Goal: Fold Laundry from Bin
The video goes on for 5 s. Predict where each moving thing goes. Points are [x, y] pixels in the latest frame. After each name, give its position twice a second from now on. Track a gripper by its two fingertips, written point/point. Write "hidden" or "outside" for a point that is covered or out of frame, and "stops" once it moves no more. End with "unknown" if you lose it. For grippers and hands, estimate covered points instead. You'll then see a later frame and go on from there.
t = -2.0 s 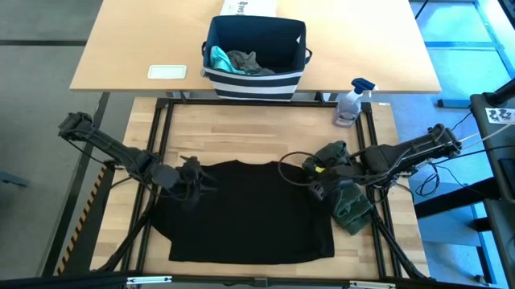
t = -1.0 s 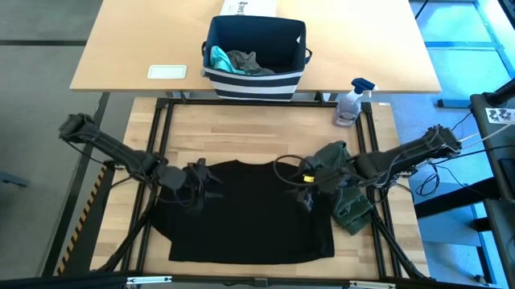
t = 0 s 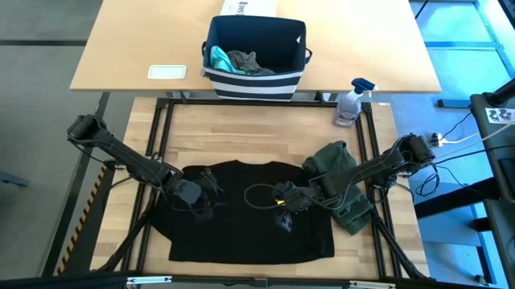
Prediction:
robot's left gripper: [226, 195]/[226, 206] [226, 198]/[226, 210] [226, 199]/[225, 210] [226, 199]/[225, 210] [226, 199]/[225, 210] [226, 199]/[225, 210] [226, 199]/[226, 211] [226, 200]/[226, 212] [228, 203]/[227, 215] [222, 158]/[221, 172] [217, 194]/[215, 208]
robot's right gripper: [267, 219]/[271, 206] [266, 221]/[269, 208] [266, 221]/[269, 208] [266, 221]/[269, 208] [265, 221]/[269, 208] [265, 221]/[269, 208] [265, 221]/[268, 208] [265, 221]/[268, 208] [263, 218]/[266, 205] [267, 164]/[270, 150] [268, 212]/[269, 196]

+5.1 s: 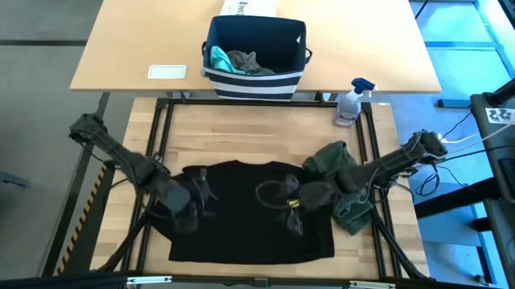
robot's left gripper: [218, 203]/[215, 216] [217, 216]/[214, 230] [195, 231]/[190, 245] [179, 254]/[173, 267] [182, 252]/[178, 265] [185, 249]/[182, 261] [185, 251]/[183, 259] [183, 252]/[181, 260] [188, 241]/[184, 252] [203, 187]/[202, 196] [201, 167]/[201, 172]
robot's right gripper: [269, 220]/[270, 204] [272, 233]/[274, 217] [287, 254]/[286, 236] [307, 273]/[304, 255] [315, 269]/[312, 251] [312, 264]/[312, 247] [313, 264]/[313, 247] [314, 265]/[313, 248] [307, 253]/[307, 235] [306, 195]/[306, 194] [326, 182]/[326, 181]

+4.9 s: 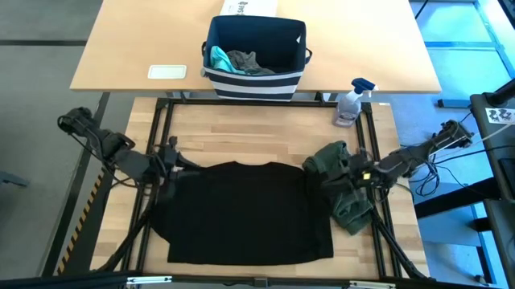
robot's left gripper: [201, 169]/[200, 174] [211, 169]/[211, 174] [210, 162]/[209, 166] [207, 159]/[207, 163] stops
robot's right gripper: [321, 185]/[321, 185] [348, 187]/[347, 185] [342, 174]/[341, 173] [338, 169]/[337, 168] [323, 168]/[323, 167] stops

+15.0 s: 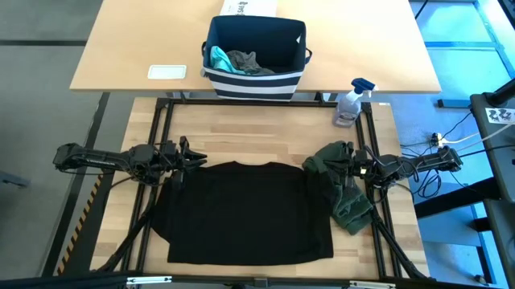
robot's left gripper: [207, 158]/[207, 162] [207, 155]/[207, 159] [207, 155]/[207, 159] [207, 157]/[207, 157] [207, 156]/[207, 156] [206, 152]/[206, 152] [206, 148]/[206, 148] [206, 151]/[206, 151] [206, 154]/[206, 154] [206, 157]/[206, 157] [208, 151]/[208, 151]
robot's right gripper: [323, 162]/[323, 161] [323, 162]/[323, 161] [323, 162]/[324, 161] [323, 162]/[323, 162] [325, 161]/[325, 161] [336, 152]/[336, 152] [334, 154]/[334, 154] [314, 161]/[314, 161] [307, 158]/[307, 158] [306, 156]/[306, 156] [299, 152]/[299, 152]

